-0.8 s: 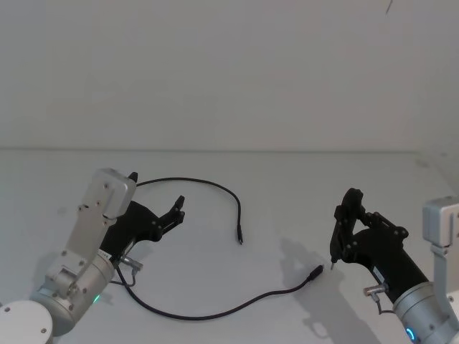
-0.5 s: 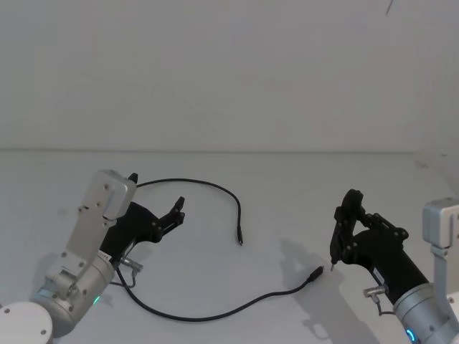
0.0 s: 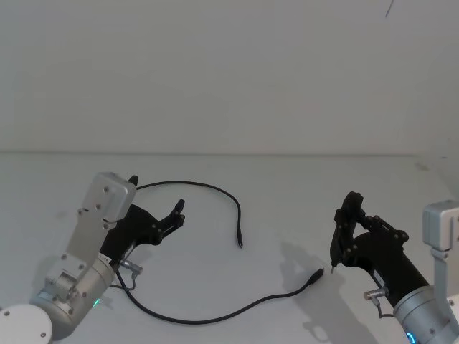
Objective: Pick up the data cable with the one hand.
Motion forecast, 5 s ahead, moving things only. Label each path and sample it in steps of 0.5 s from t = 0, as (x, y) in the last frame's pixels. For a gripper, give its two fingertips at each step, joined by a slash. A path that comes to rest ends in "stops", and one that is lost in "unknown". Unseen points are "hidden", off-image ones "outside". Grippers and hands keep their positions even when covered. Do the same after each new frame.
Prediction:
black test pen: (343, 230) (343, 230) (343, 230) (343, 230) (343, 230) (343, 230) (343, 230) (343, 229) (343, 228) (343, 223) (344, 214)
robot's left gripper: (138, 175)/(183, 200) (138, 176)/(183, 200) (157, 184)/(199, 213) (186, 200)/(221, 234) (224, 224)/(253, 261) (244, 245)/(269, 284) (255, 252)/(277, 294) (260, 266)/(282, 307) (262, 275)/(281, 310) (267, 287)/(275, 302) (268, 293)/(269, 295)

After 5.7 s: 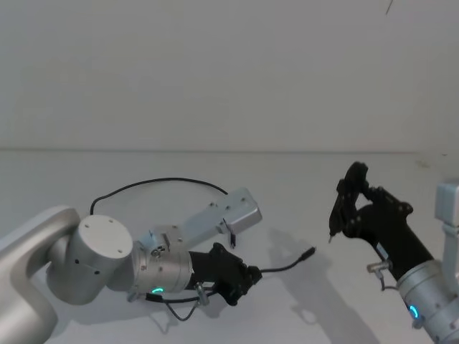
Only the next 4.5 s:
black test pen: (345, 201) (345, 182) (346, 164) (340, 163) (339, 165) (337, 171) (333, 174) (330, 176) stops
robot's left gripper: (260, 275)/(261, 278) (256, 254)/(258, 257) (255, 248)/(257, 250) stops
robot's right gripper: (343, 182)/(358, 179) (346, 152)/(360, 149) (345, 142)/(359, 139) (339, 142)/(353, 139) (339, 144)/(352, 141) (337, 150)/(350, 147) (334, 154)/(346, 151) (329, 155)/(342, 152) stops

